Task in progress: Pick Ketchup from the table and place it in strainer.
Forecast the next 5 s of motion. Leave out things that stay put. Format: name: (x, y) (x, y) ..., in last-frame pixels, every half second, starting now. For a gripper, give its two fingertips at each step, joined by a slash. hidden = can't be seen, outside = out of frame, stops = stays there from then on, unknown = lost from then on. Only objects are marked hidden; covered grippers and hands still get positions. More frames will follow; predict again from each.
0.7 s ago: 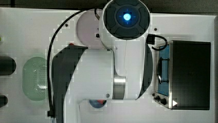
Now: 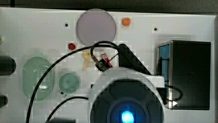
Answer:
red ketchup bottle: (108, 65) hidden (108, 65) (108, 65) (108, 65) (109, 65) (111, 64) (108, 65) (89, 66) (62, 64) (42, 69)
gripper: (124, 88)/(106, 68) (119, 75)/(103, 65) (120, 70)/(103, 69) (121, 65)/(105, 66) (117, 72)/(103, 74) (116, 75)/(105, 76) (118, 73)/(107, 75) (118, 77)/(105, 79) (95, 73)/(80, 76) (66, 75)/(52, 76) (42, 81)/(29, 81)

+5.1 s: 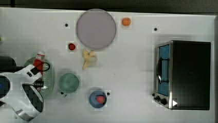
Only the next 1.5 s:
red ketchup bottle: (37, 71) (40, 75) (42, 77) (42, 77)
gripper: (39, 83)/(26, 83) (38, 86)/(25, 85) (43, 88)/(26, 85) (40, 78)/(21, 72)

